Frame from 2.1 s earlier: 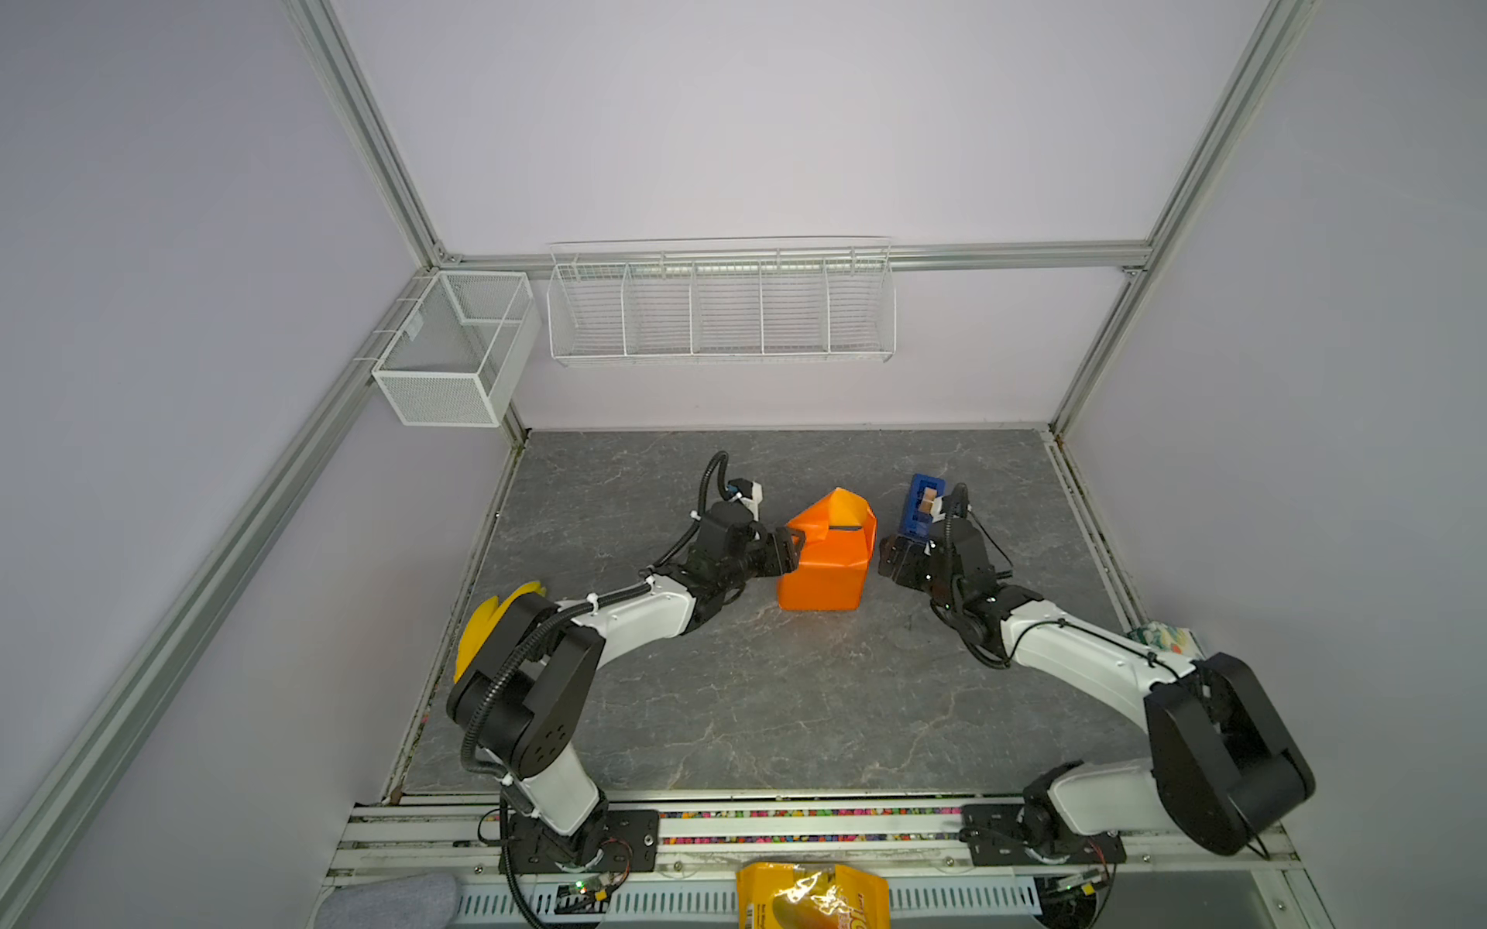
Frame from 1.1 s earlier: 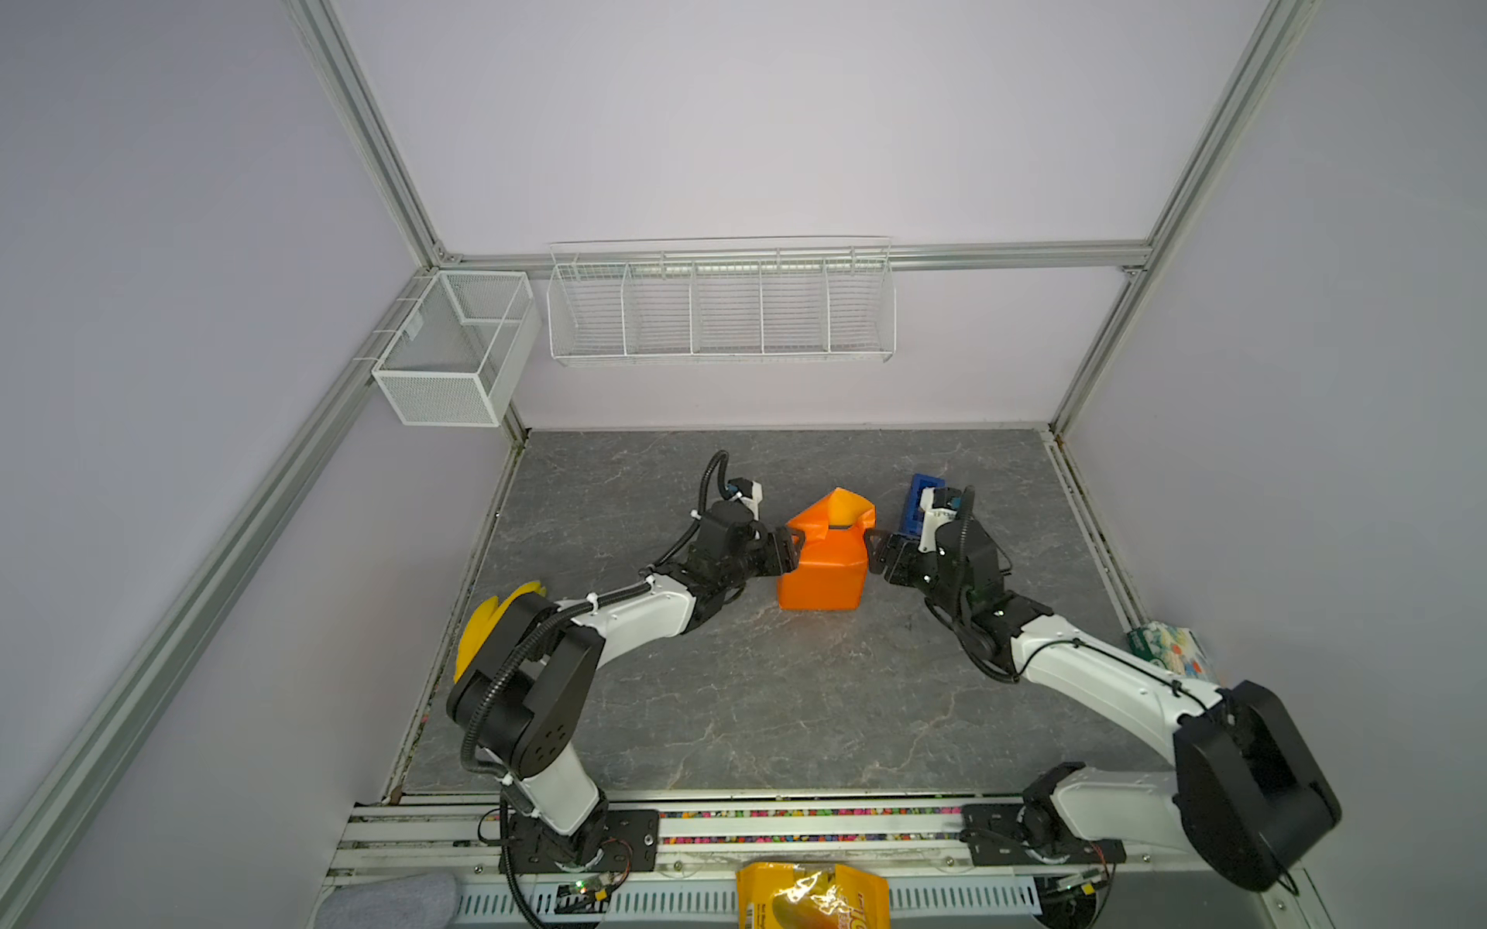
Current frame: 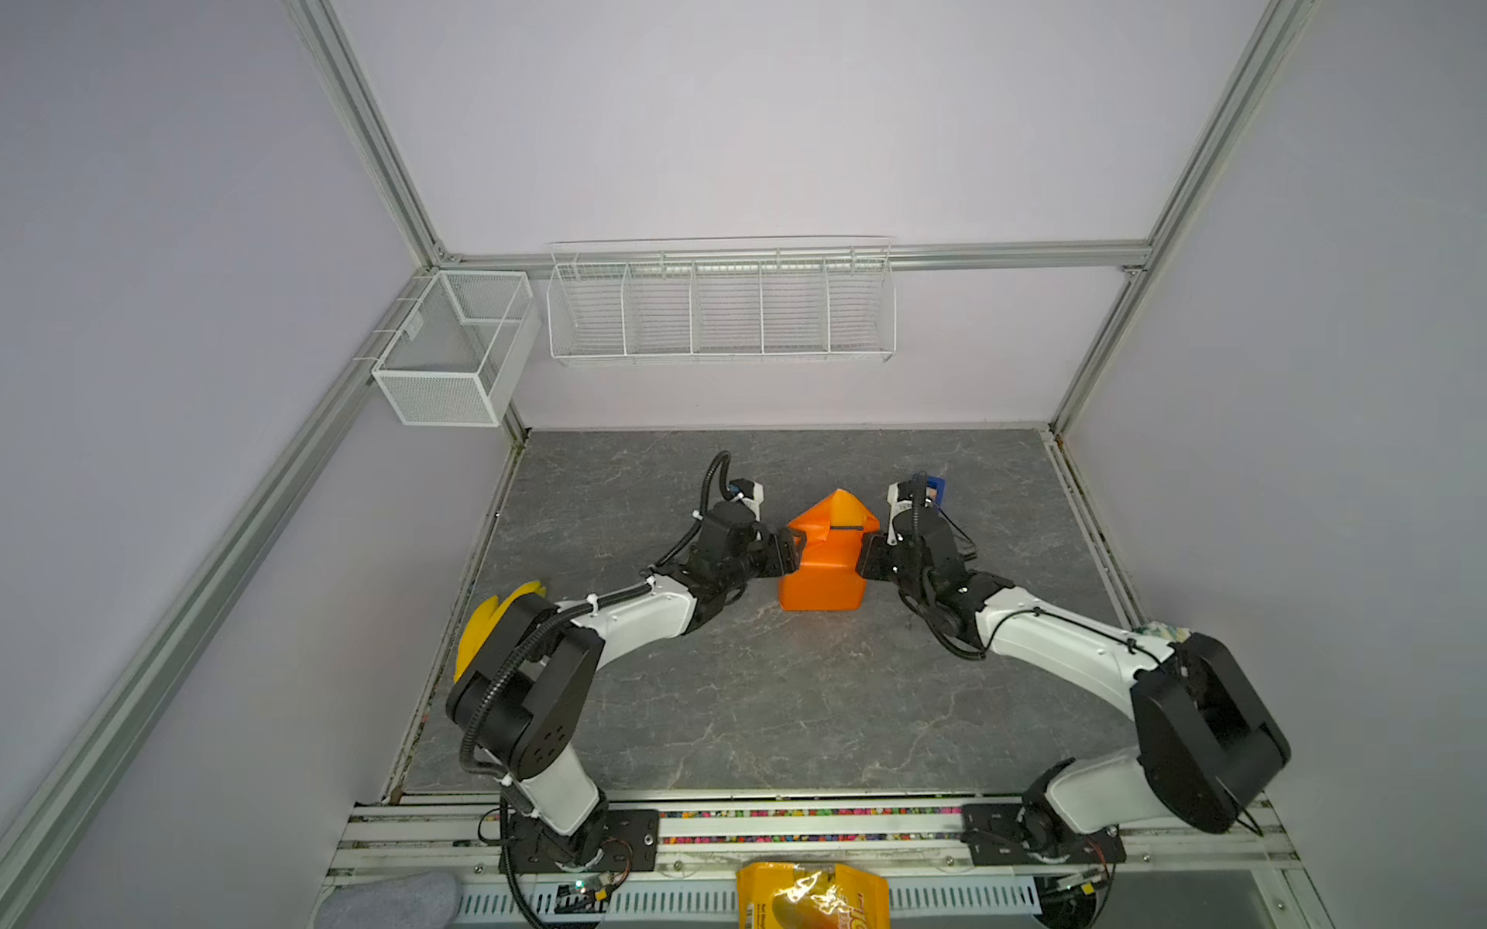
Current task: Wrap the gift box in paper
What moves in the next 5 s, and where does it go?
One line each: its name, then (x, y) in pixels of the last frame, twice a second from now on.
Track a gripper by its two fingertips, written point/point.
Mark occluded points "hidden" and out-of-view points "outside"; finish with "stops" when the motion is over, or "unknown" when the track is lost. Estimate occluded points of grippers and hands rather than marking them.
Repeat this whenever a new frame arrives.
robot's right gripper: (864, 537)/(866, 537) (866, 518)/(885, 520) (882, 521)/(901, 526) (866, 528)/(885, 532) (859, 528)/(881, 533) (845, 526)/(876, 532) (850, 527)/(888, 533) (833, 537)/(874, 542) (825, 519)/(866, 522) (839, 507)/(871, 508) (833, 535)/(840, 536)

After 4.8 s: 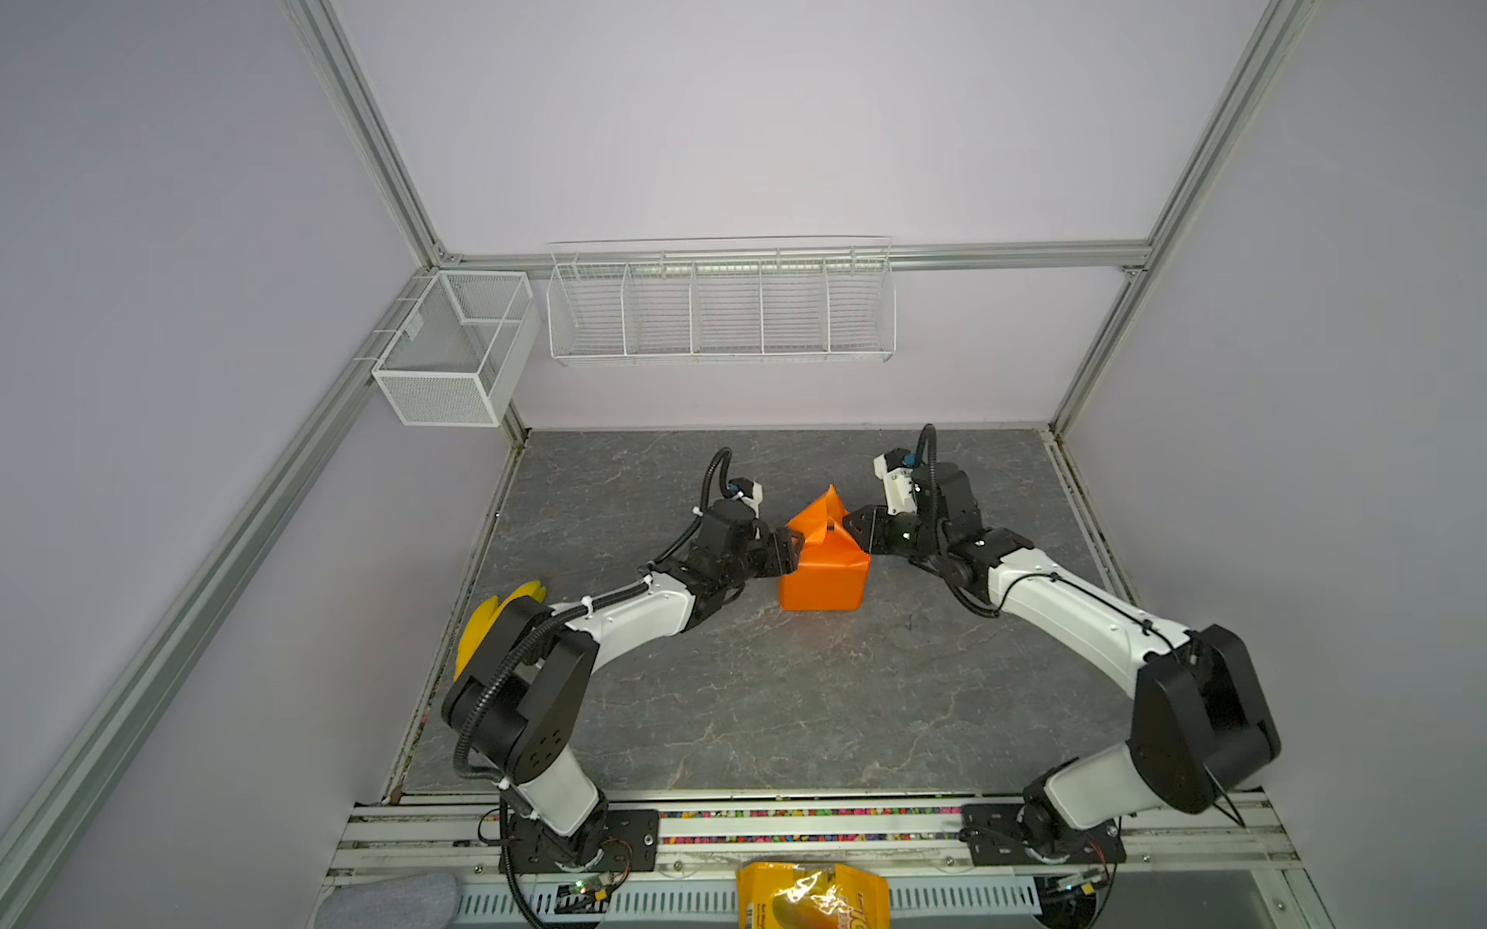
robot's left gripper: (766, 543)/(801, 540) (766, 542)/(801, 540) (765, 541)/(801, 540) (769, 521)/(807, 526) (776, 507)/(803, 519) (801, 504)/(811, 531) (809, 522)/(812, 535) (814, 514)/(816, 528) (819, 508)/(821, 520) (828, 506)/(828, 508) (824, 497)/(827, 504)
robot's right gripper: (842, 521)/(852, 522) (828, 538)/(833, 538) stops

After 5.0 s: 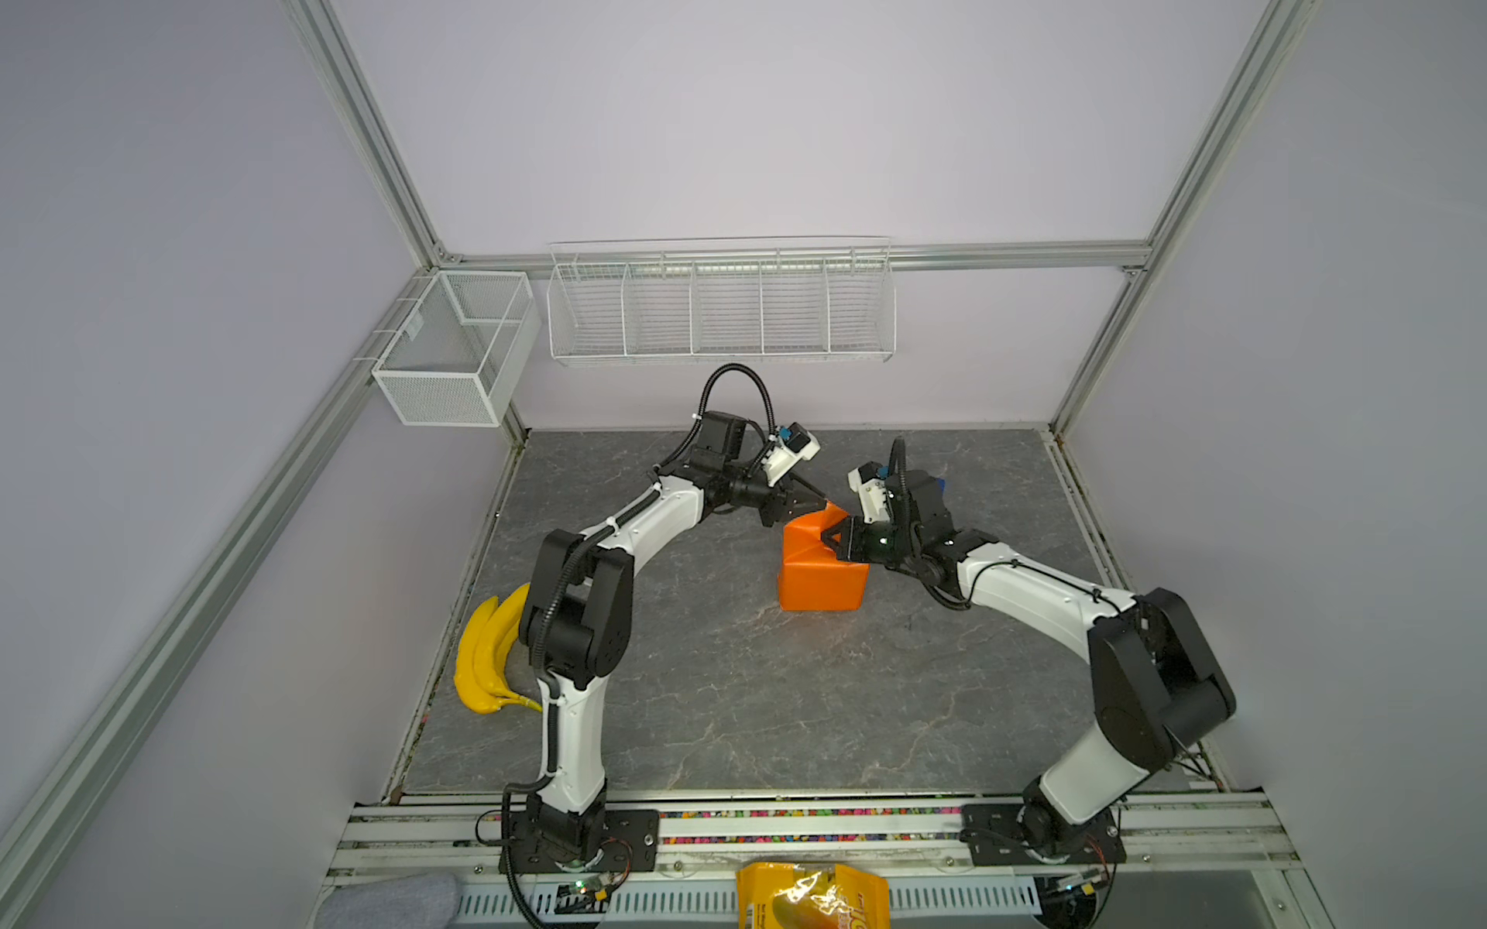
robot's left gripper: (824, 497)/(827, 504) (822, 478)/(828, 492) (813, 504)/(819, 517) (824, 506)/(829, 516) (827, 496)/(833, 505) (822, 490)/(826, 495) (818, 464)/(826, 475) (821, 483)/(830, 497) (829, 489)/(834, 498) stops

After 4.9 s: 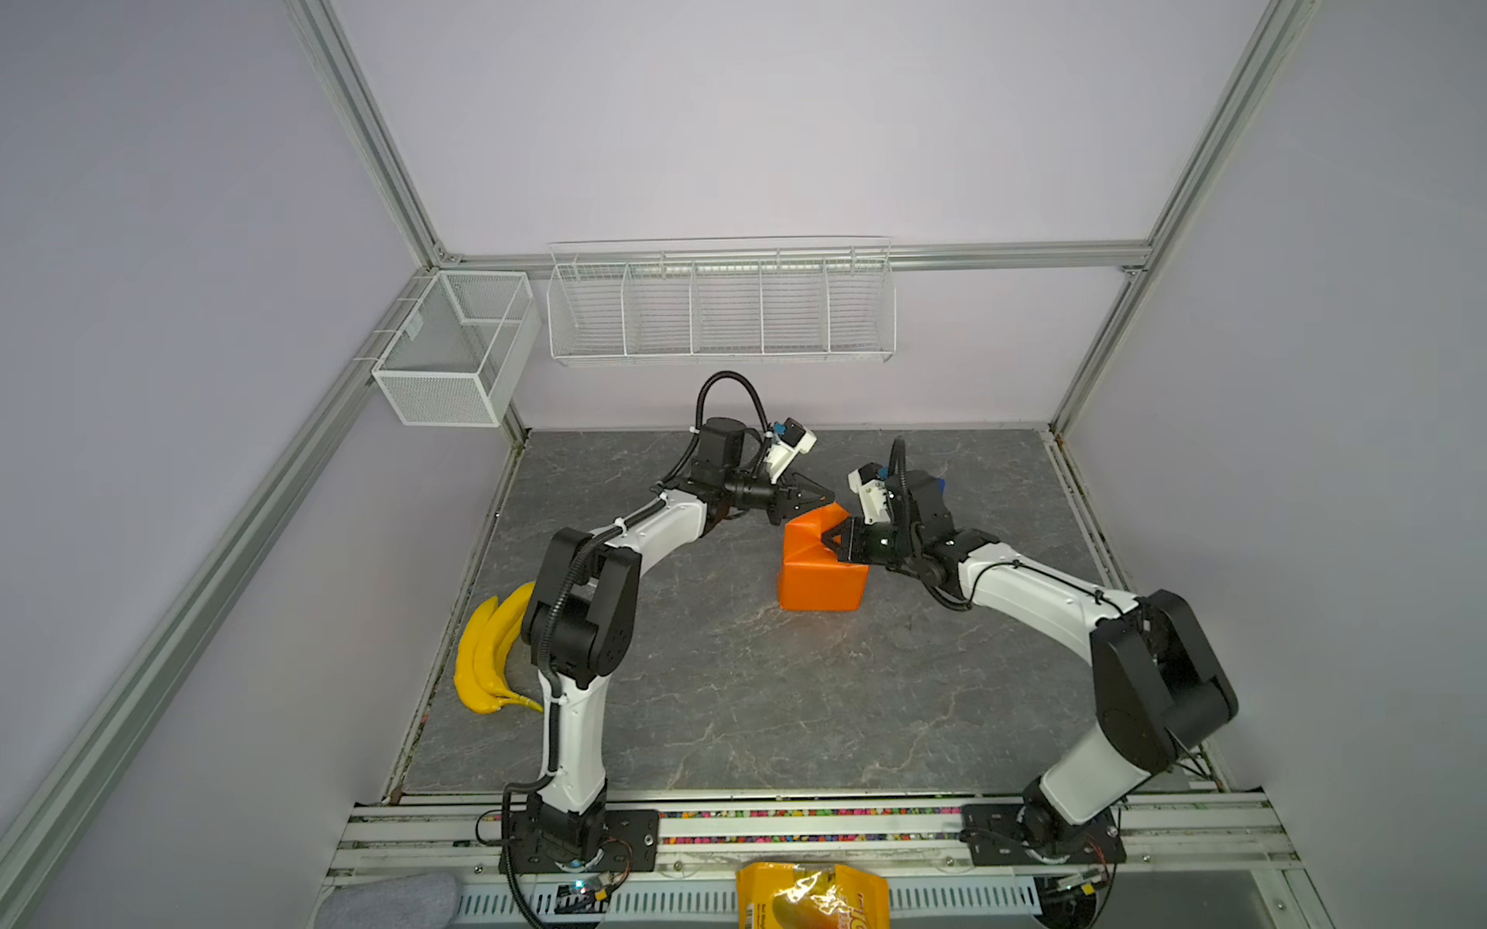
orange paper-wrapped gift box: (825, 560) (823, 560) (822, 562) (821, 570) (823, 585) stops
robot's left gripper: (833, 497)/(834, 499) (833, 498)/(834, 499) (833, 498)/(834, 499) (832, 515)/(832, 516) (847, 548)/(848, 549) (841, 564)/(841, 565) stops
robot's right gripper: (822, 539)/(823, 539) (827, 542)/(830, 543) (851, 551)/(853, 551) (851, 552)/(853, 552) (849, 548)/(851, 549) (850, 551)/(854, 552) (858, 570)/(875, 584) (852, 564)/(864, 578) (853, 557)/(870, 576) (842, 565)/(857, 585) (841, 571)/(852, 586)

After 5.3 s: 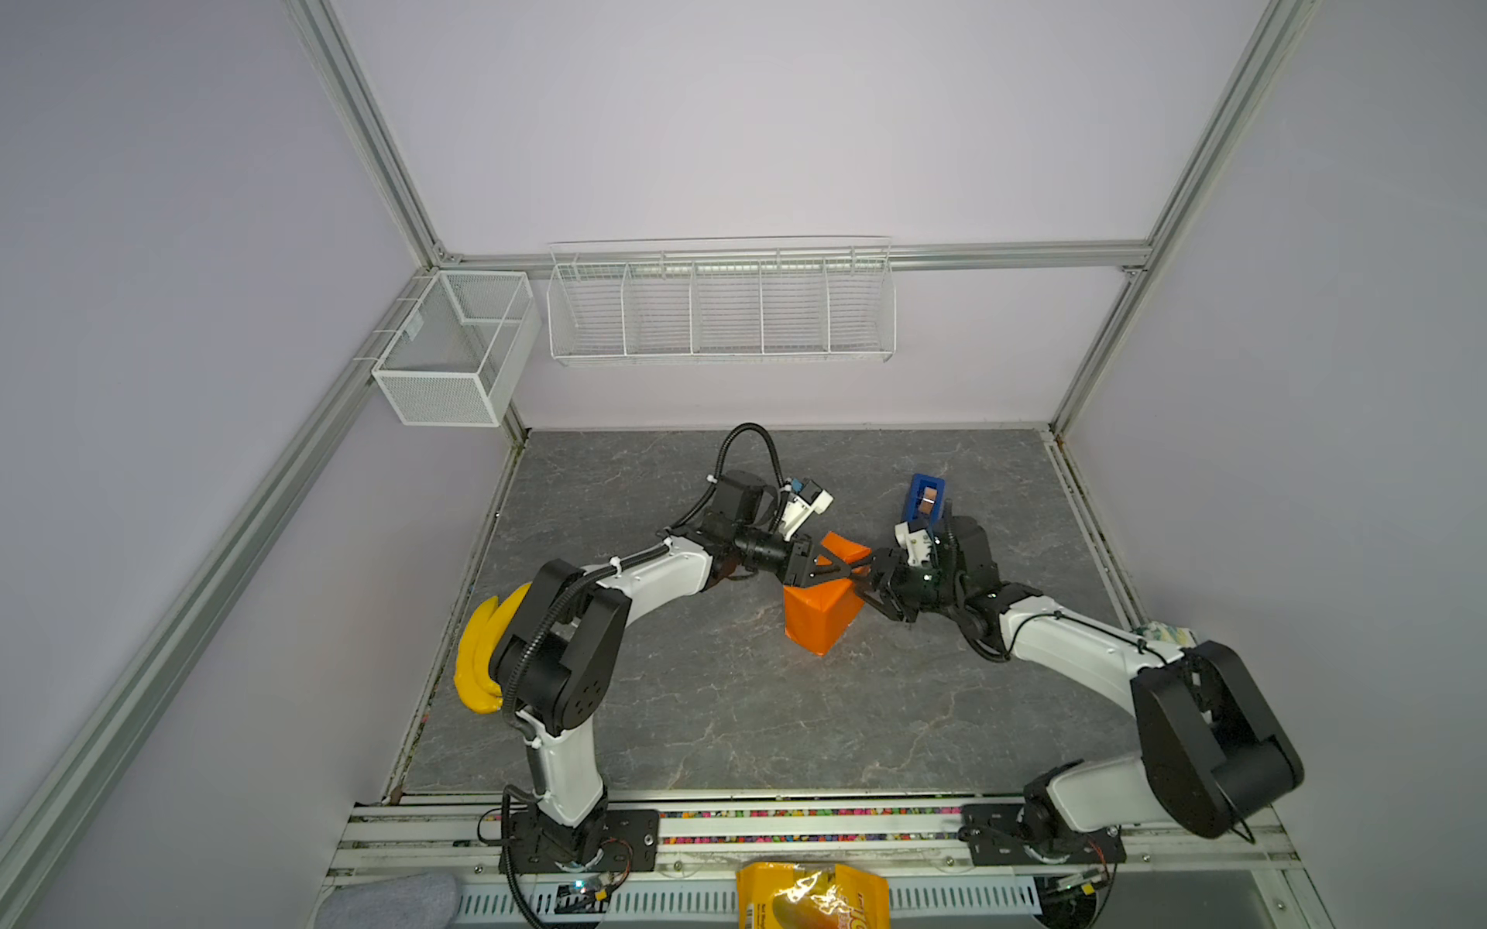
robot's left gripper: (842, 567)/(849, 573) (842, 567)/(850, 573) (802, 530)/(815, 536) (797, 570)/(809, 573) stops

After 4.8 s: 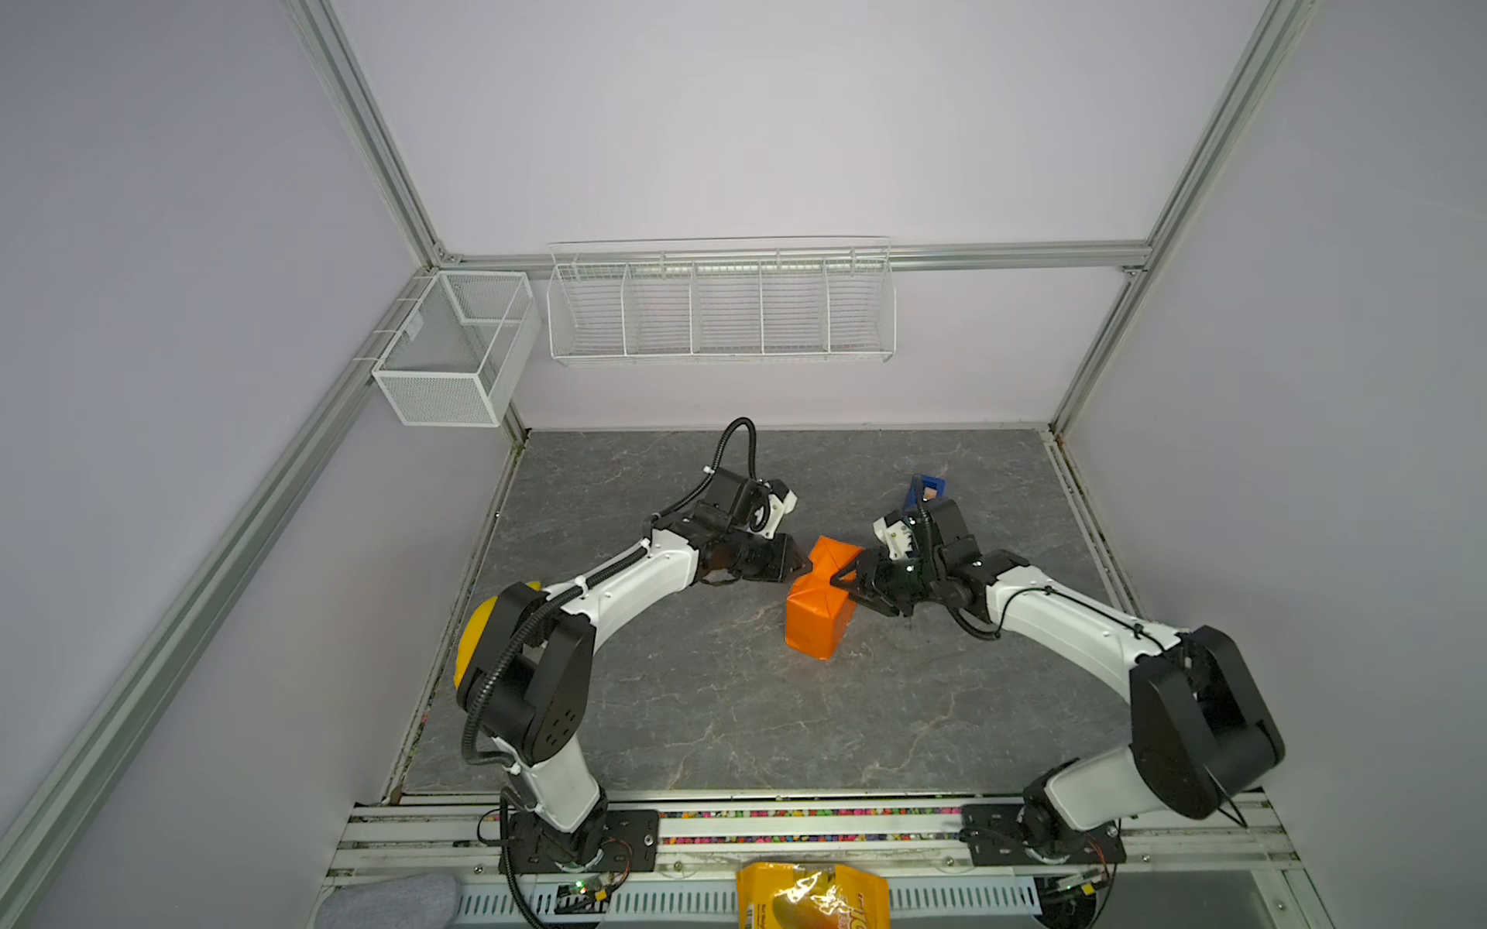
robot's right gripper: (831, 582)/(848, 594) (826, 570)/(835, 576) (826, 570)/(838, 578) (818, 560)/(840, 576) (823, 565)/(834, 572) (826, 564)/(833, 569) (831, 557)/(844, 566) (914, 488)/(927, 502) (930, 509)/(939, 523) (916, 512)/(921, 521) (917, 517)/(918, 519)

